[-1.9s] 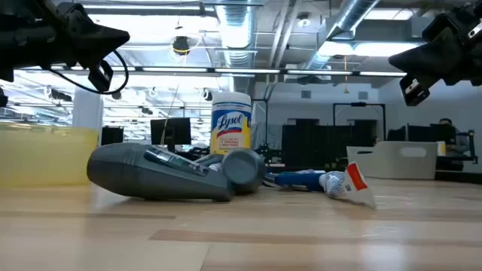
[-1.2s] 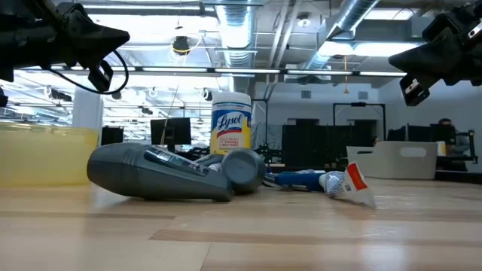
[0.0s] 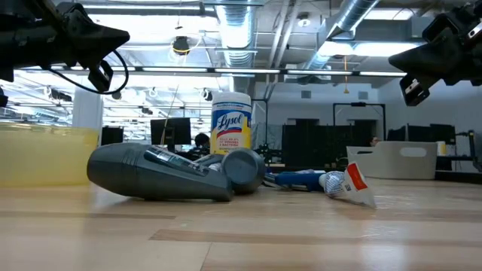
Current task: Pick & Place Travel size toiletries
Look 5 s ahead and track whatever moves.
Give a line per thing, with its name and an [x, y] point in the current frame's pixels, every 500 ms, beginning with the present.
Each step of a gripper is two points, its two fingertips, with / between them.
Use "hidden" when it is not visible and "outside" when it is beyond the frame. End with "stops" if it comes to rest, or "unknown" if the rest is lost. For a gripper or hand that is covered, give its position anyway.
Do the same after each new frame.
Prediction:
robot's left gripper: [130, 39]/[130, 38] [128, 18]/[127, 17] [127, 2]/[126, 1] outside [195, 71]/[200, 65] [172, 123]/[186, 117] [148, 140]/[163, 141] [137, 155]/[152, 157] [120, 175]/[132, 177] [123, 176]/[131, 177] [137, 172]/[147, 173]

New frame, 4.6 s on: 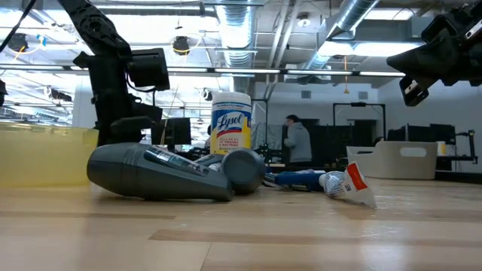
dark gray bottle: hidden hidden hidden [145, 74] [89, 65] [48, 96] [35, 124] [32, 149] [32, 157] stops
robot's left gripper: [124, 176]/[132, 177] [142, 170]/[152, 171] [164, 139]/[173, 136] [139, 86]/[149, 76] [81, 74]/[88, 62] [23, 109]/[27, 102] [15, 134]/[17, 134] [18, 148]/[20, 151] [20, 149]/[22, 152] [33, 135]/[46, 131] [140, 73]/[156, 45]
robot's right gripper: [387, 66]/[387, 66] [387, 65]/[387, 65] [387, 66]/[387, 66] [387, 66]/[387, 66] [387, 66]/[387, 66] [387, 65]/[387, 65] [387, 65]/[387, 65] [387, 65]/[387, 65] [387, 65]/[387, 65] [387, 65]/[387, 65] [389, 28]/[389, 28]

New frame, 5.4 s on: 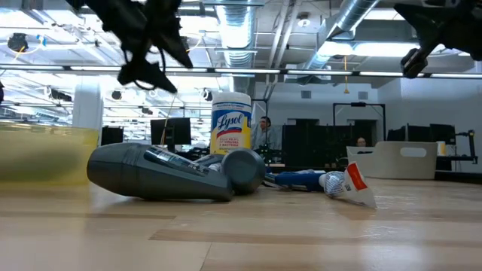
dark gray bottle: [213, 167] [213, 167] [213, 167] [213, 167] [213, 167] [216, 139] [183, 76] [79, 55] [15, 93] [9, 121] [9, 132]
robot's left gripper: [178, 93]/[193, 71] [218, 104]/[230, 93] [216, 135]/[231, 135] [208, 167]/[223, 172] [209, 179]/[219, 183] [216, 152]/[228, 152] [197, 82]/[206, 75] [87, 76]/[97, 68] [8, 110]/[17, 108] [2, 130]/[8, 133] [4, 135]/[6, 140]
robot's right gripper: [395, 7]/[395, 7] [395, 5]/[395, 5] [395, 6]/[395, 6] [394, 10]/[394, 10] [394, 10]/[394, 10] [393, 13]/[393, 13] [390, 16]/[390, 16] [387, 22]/[387, 22] [384, 25]/[384, 25] stops

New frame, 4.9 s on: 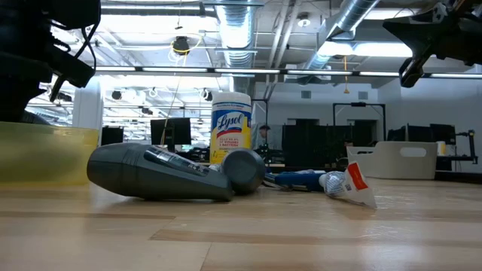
dark gray bottle: [8, 128] [17, 149] [18, 151] [18, 153] [19, 154] [19, 154] [19, 154] [22, 154] stops
dark gray bottle: hidden hidden hidden hidden hidden hidden hidden [188, 144] [184, 101] [117, 68] [38, 69]
robot's left gripper: [3, 135]/[6, 140] [6, 134]/[10, 137] [128, 71]/[125, 52] [194, 98]/[183, 93] [195, 154]/[176, 157] [187, 167]/[166, 171] [176, 175]/[158, 179] [176, 173]/[166, 176] [190, 106]/[190, 104] [128, 76]/[132, 59] [12, 77]/[26, 63]
robot's right gripper: [383, 26]/[383, 26] [383, 26]/[383, 26] [383, 26]/[383, 26] [383, 25]/[383, 25] [383, 26]/[383, 26] [383, 28]/[383, 28] [382, 29]/[382, 29] [382, 31]/[382, 31] [381, 33]/[381, 33] [377, 39]/[377, 39] [375, 42]/[375, 42]

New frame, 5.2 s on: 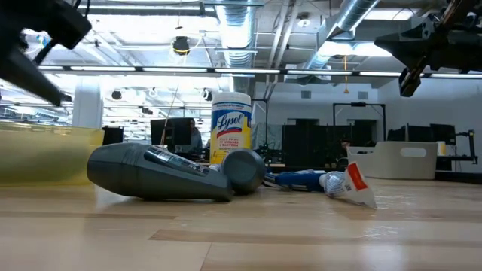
dark gray bottle: [14, 72] [1, 117] [3, 114] [3, 131] [3, 137] stops
robot's left gripper: outside outside outside outside outside [142, 70]/[140, 41] [170, 98]/[155, 62] [172, 133]/[164, 100] [182, 167]/[179, 158] [158, 190]/[147, 195] [156, 189]/[152, 192]
robot's right gripper: [375, 44]/[375, 44] [375, 44]/[375, 44] [375, 44]/[375, 44] [375, 44]/[375, 44] [375, 44]/[375, 44] [375, 43]/[375, 43] [375, 43]/[375, 43] [375, 43]/[375, 43] [374, 52]/[374, 52] [373, 58]/[373, 58] [373, 59]/[373, 59]

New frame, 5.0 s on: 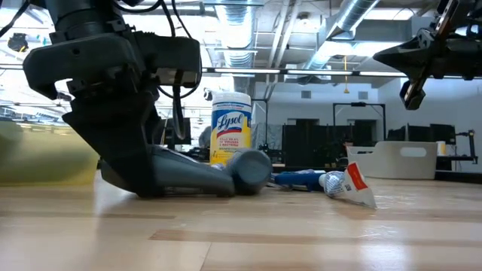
dark gray bottle: [164, 171] [150, 109] [125, 63] [60, 78] [32, 103] [42, 135] [47, 144] stops
robot's left gripper: [156, 189]/[152, 192] [166, 163]/[164, 156] [112, 77]/[116, 61] [43, 79]/[49, 75] outside/[1, 119] [34, 117]/[45, 125] [81, 91]/[103, 84] [249, 18]/outside [280, 84]/[293, 68] [275, 128]/[288, 122] [242, 160]/[251, 166]

